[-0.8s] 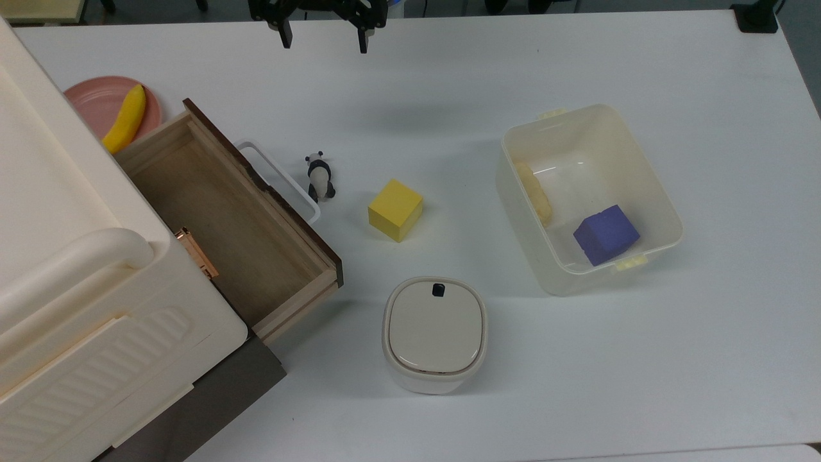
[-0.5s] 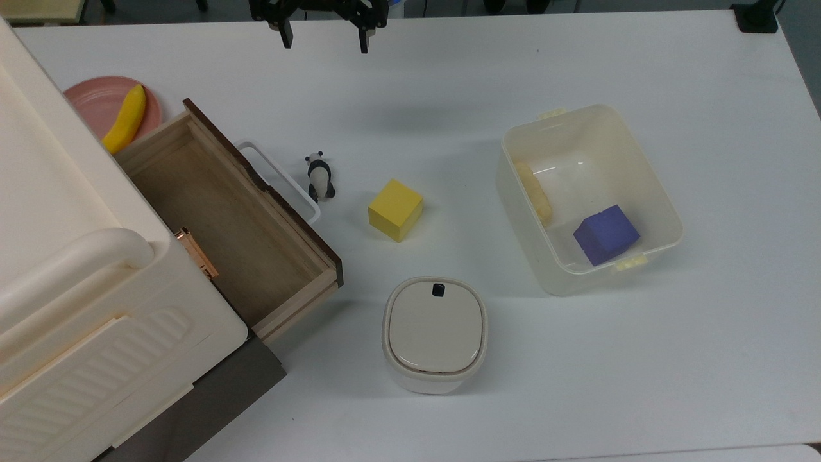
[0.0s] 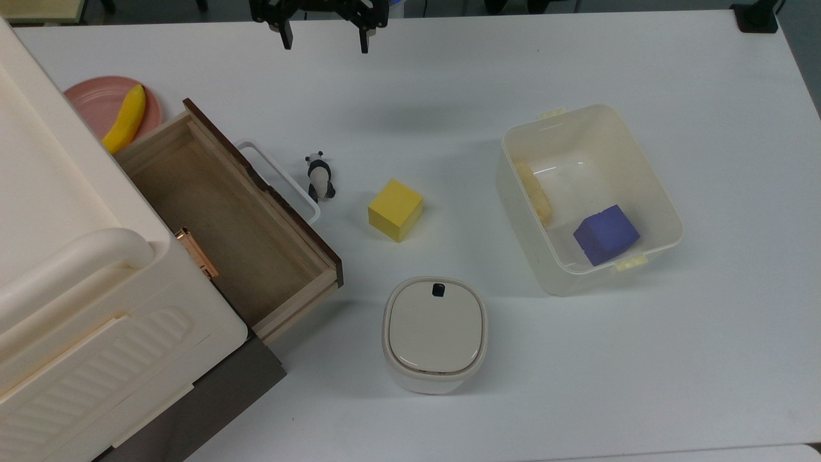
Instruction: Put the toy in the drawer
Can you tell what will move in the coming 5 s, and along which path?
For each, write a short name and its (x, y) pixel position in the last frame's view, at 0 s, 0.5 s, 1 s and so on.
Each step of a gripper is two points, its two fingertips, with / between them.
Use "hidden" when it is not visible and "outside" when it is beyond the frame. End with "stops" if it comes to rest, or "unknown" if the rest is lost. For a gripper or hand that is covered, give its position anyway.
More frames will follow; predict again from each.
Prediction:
black and white panda toy: (321, 177) (321, 177) (321, 177) (321, 177) (319, 177) (316, 180) (366, 181) (309, 162) (240, 165) (201, 174) (208, 178)
gripper: (291, 44)/(361, 47) (297, 75)/(363, 78) (297, 138)/(355, 143) (289, 172)/(344, 176) (292, 177)/(336, 180) (306, 182)/(328, 183) (358, 188)/(383, 189) (320, 161)/(350, 166) (188, 152)/(215, 160) (189, 169)/(221, 179) (167, 146)/(227, 169)

